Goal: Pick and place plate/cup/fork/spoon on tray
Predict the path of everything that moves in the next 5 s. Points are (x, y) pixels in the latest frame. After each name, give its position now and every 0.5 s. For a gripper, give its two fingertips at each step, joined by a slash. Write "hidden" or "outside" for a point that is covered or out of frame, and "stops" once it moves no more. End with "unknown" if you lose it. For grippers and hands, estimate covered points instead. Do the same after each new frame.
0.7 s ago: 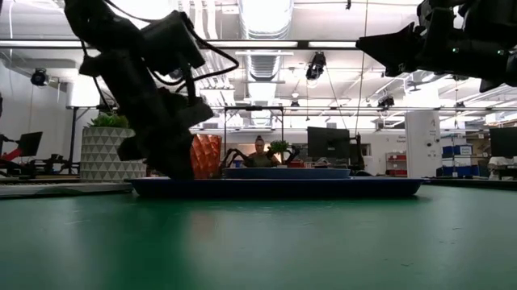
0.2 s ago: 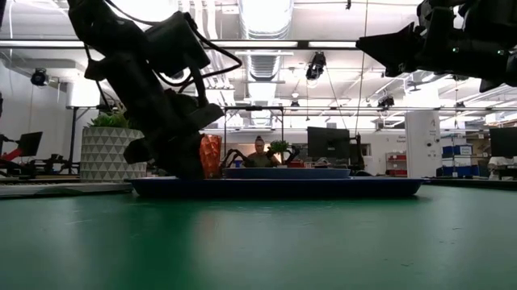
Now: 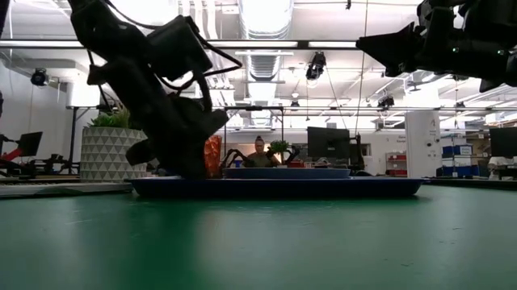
robot's left gripper: (206, 186)/(206, 186) (212, 170)/(212, 170) (200, 185)/(200, 185) (207, 179)/(207, 179) (200, 186)/(200, 186) (211, 185)/(211, 185) (235, 184)/(235, 184) (227, 184)/(227, 184) (223, 187)/(223, 187) (211, 186)/(211, 186) (209, 166)/(209, 166)

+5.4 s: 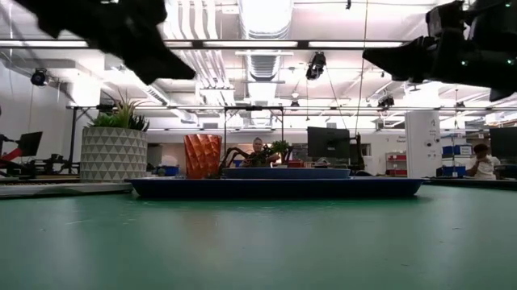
robot's left gripper: (197, 77)/(197, 77) (150, 70)/(150, 70) (138, 78)/(138, 78) (139, 87)/(139, 87) (139, 105)/(139, 105) (138, 127)/(138, 127) (133, 148)/(133, 148) (126, 168)/(126, 168) (117, 187)/(117, 187) (113, 194)/(113, 194) (120, 187)/(120, 187)
robot's right gripper: (362, 51)/(361, 52) (367, 51)/(366, 51) (373, 40)/(372, 41) (386, 44)/(385, 44) (418, 8)/(416, 9) (422, 19)/(419, 20) (415, 60)/(412, 61) (415, 71)/(412, 73) (417, 78)/(413, 80) stops

